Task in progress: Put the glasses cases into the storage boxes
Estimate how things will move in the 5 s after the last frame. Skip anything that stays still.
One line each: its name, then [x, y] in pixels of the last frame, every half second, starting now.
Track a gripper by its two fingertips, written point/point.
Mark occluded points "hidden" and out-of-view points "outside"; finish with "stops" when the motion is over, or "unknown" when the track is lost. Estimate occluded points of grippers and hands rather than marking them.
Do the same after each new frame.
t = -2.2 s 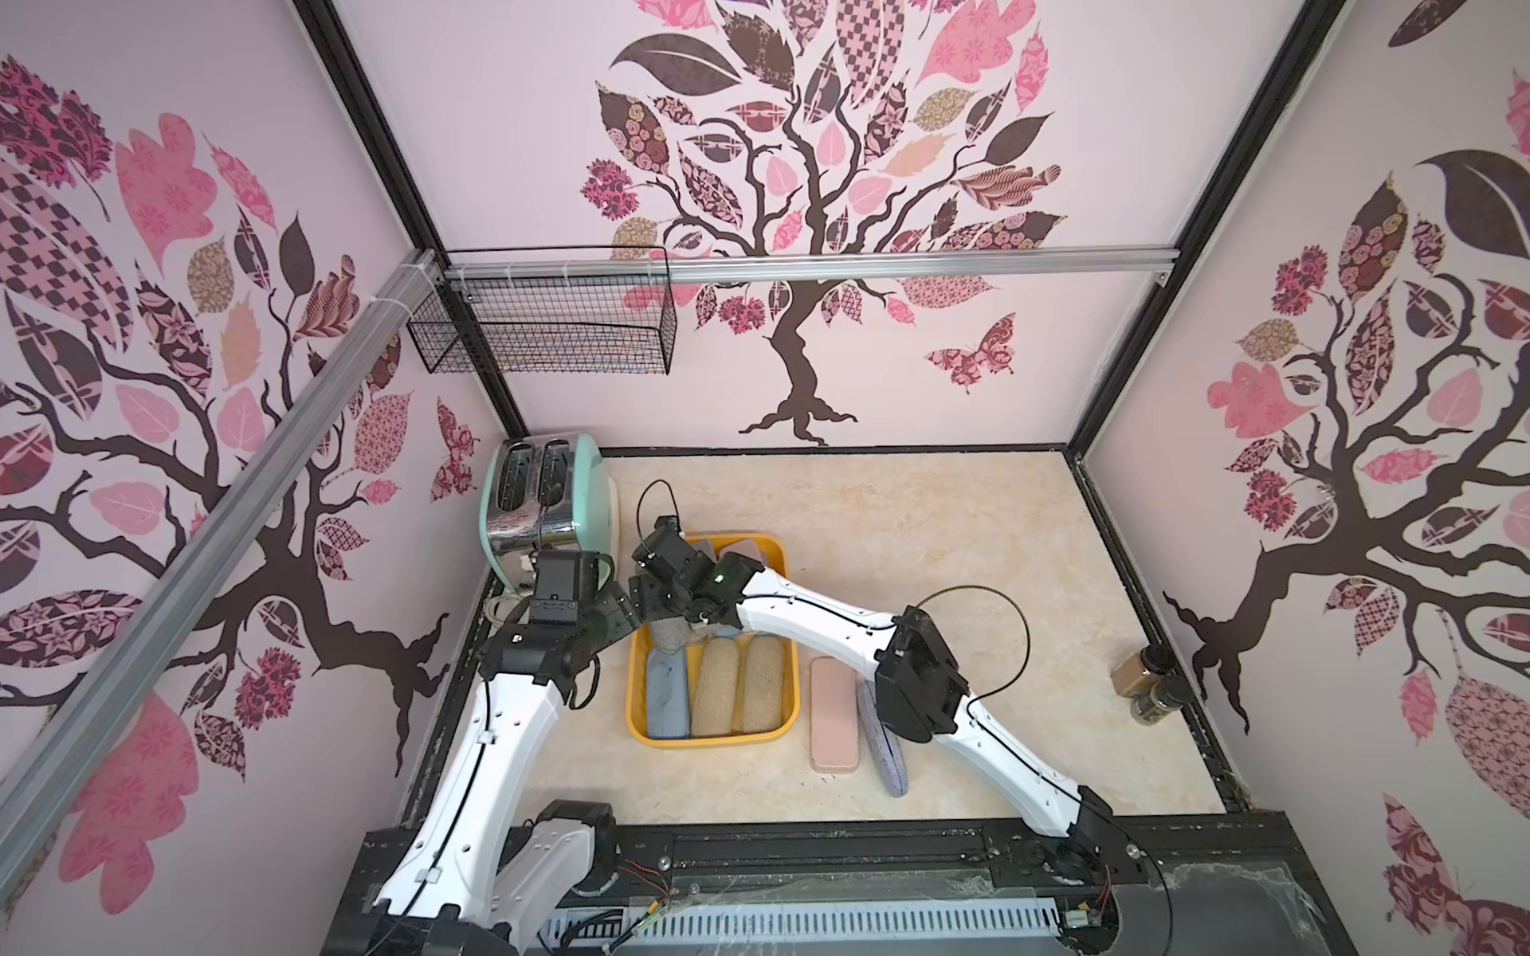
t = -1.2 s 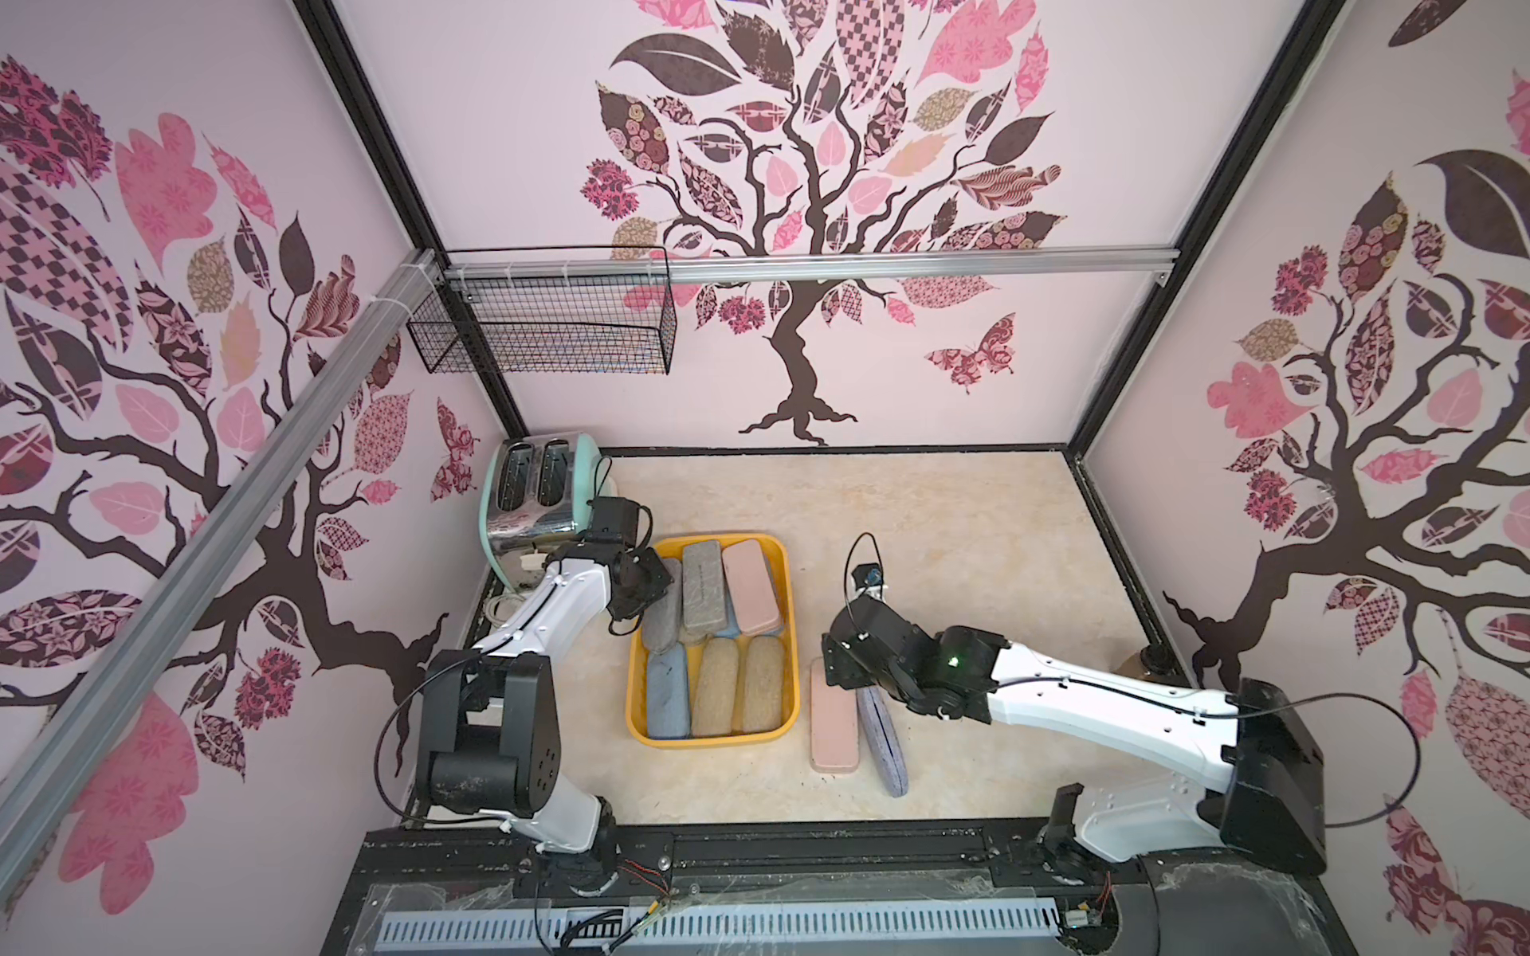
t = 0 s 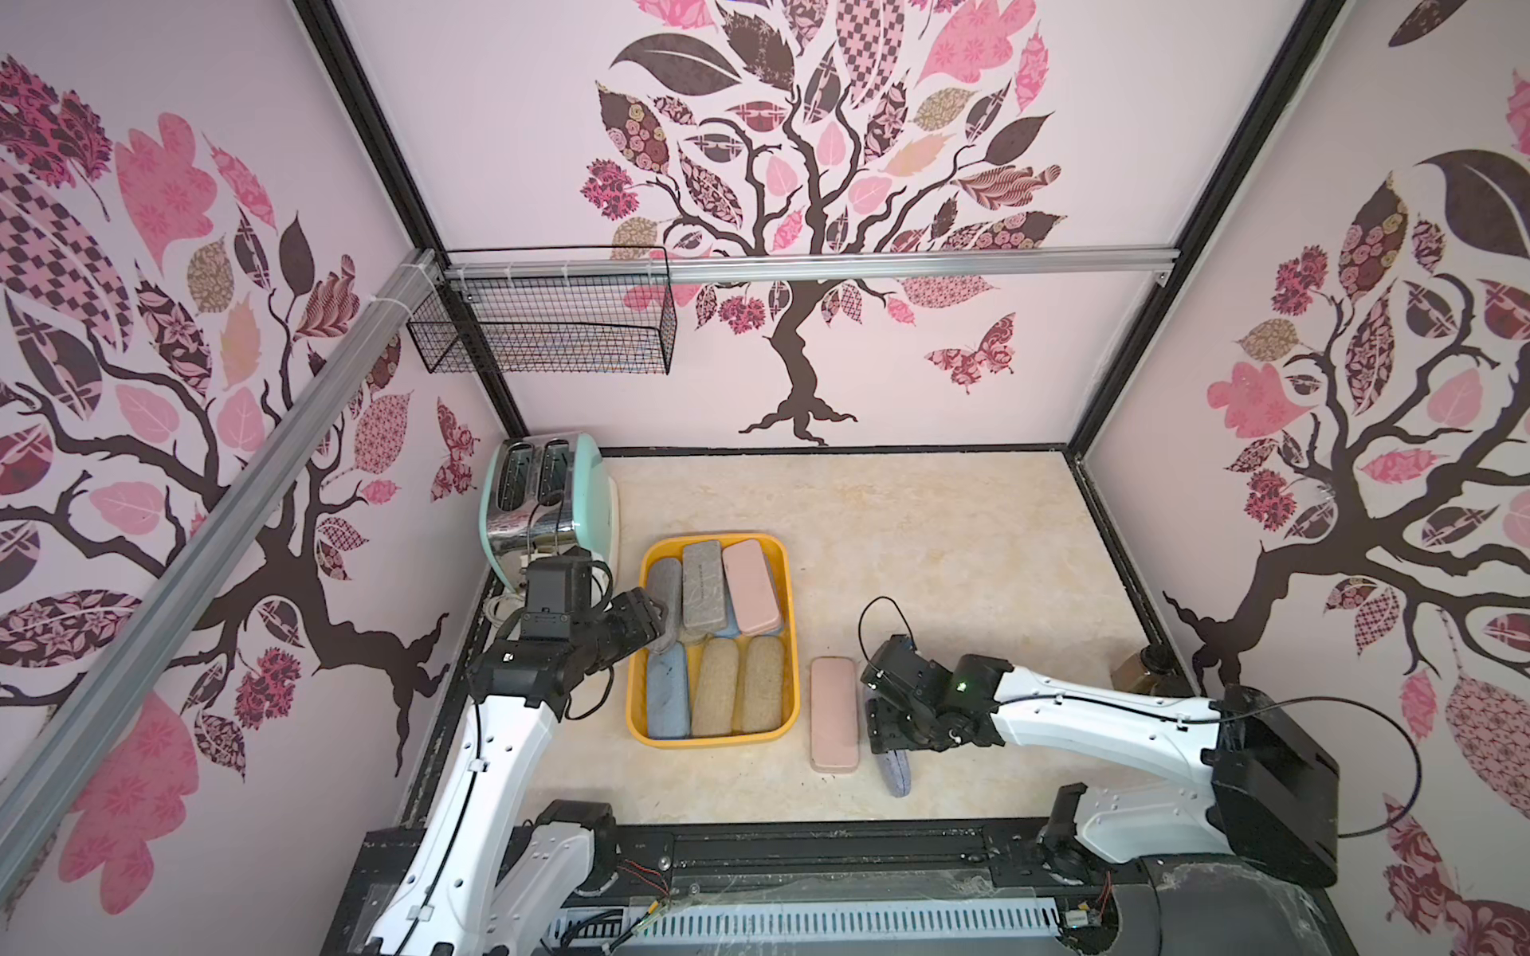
lavender fabric glasses case: [887, 739] [896, 736] [909, 734] [913, 739] [917, 745] [919, 759] [921, 776] [922, 793] [916, 800] [900, 800] [876, 796]
robot's left gripper: [633, 628]/[666, 609] [638, 630]/[672, 611] [641, 633]/[676, 613] [671, 643]/[706, 626] [672, 643]/[708, 627] [672, 643]/[708, 626] [671, 642]/[707, 625] [669, 641]/[706, 626] [664, 640]/[701, 624] stops
robot's right gripper: [870, 733]/[916, 729] [881, 726]/[913, 725] [895, 721]/[920, 721] [917, 711]/[953, 714] [908, 714]/[966, 718] [911, 737]/[967, 738] [910, 753]/[970, 764] [910, 760]/[975, 780] [911, 773]/[976, 801] [880, 751]/[937, 780] [844, 743]/[909, 748]

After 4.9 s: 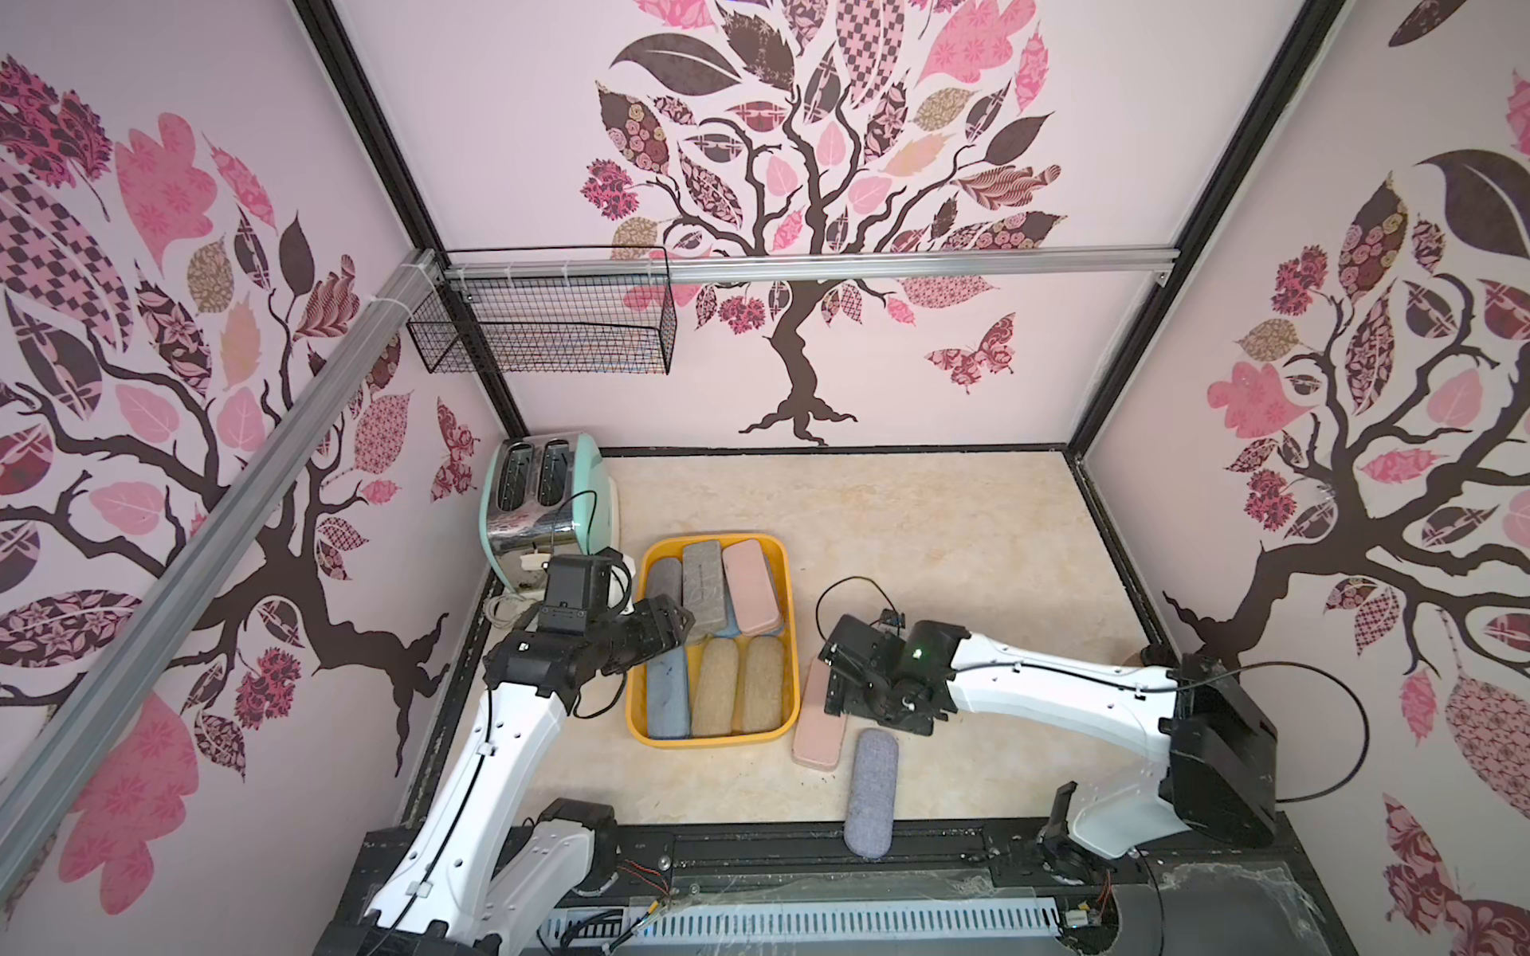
lavender fabric glasses case: [873, 793] [888, 805] [884, 791] [768, 721] [677, 668] [689, 684] stops
robot's left gripper: [656, 636]/[692, 619] [655, 636]/[691, 619] [654, 638]/[690, 621] [612, 630]/[652, 607] [572, 637]/[614, 606] [580, 636]/[621, 605] [593, 635]/[633, 606] [605, 635]/[646, 609] stops
robot's right gripper: [836, 703]/[899, 716] [852, 786]/[916, 783] [857, 762]/[897, 759] [710, 650]/[750, 637] [651, 657]/[689, 644] [661, 676]/[716, 657] [826, 642]/[888, 643] [814, 695]/[873, 697] [801, 694]/[860, 695] [801, 697]/[860, 698] [827, 703]/[882, 702]

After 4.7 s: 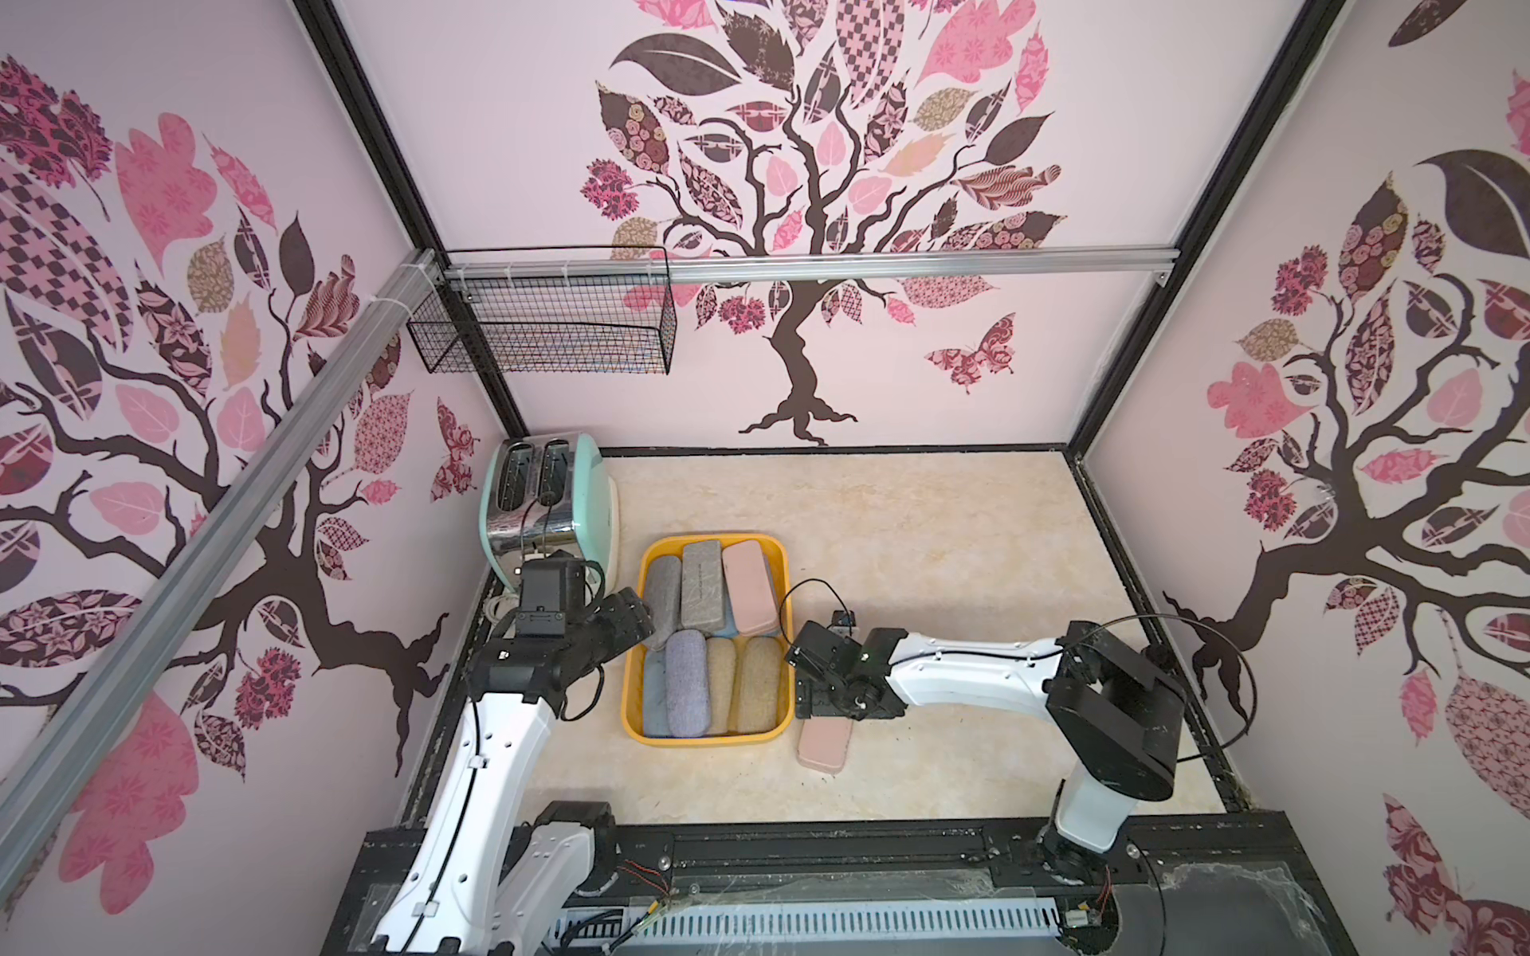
pink glasses case: [830, 715] [856, 722] [864, 722] [814, 668] [759, 632] [743, 672] stops
robot's left gripper: [609, 635]/[650, 610] [610, 636]/[651, 610] [612, 635]/[653, 610] [613, 635]/[653, 610] [607, 632]/[648, 608] [607, 632]/[648, 608] [607, 632]/[648, 608] [608, 611]/[650, 584] [528, 571]/[593, 551] [565, 599]/[623, 589] [567, 583]/[621, 572]
robot's right gripper: [806, 699]/[865, 700] [833, 707]/[889, 705] [840, 712]/[886, 710] [826, 670]/[872, 666] [709, 636]/[754, 623] [716, 666]/[759, 650] [711, 681]/[767, 659] [746, 615]/[811, 597] [972, 595]/[1040, 599] [993, 591]/[1054, 605] [992, 569]/[1049, 580]

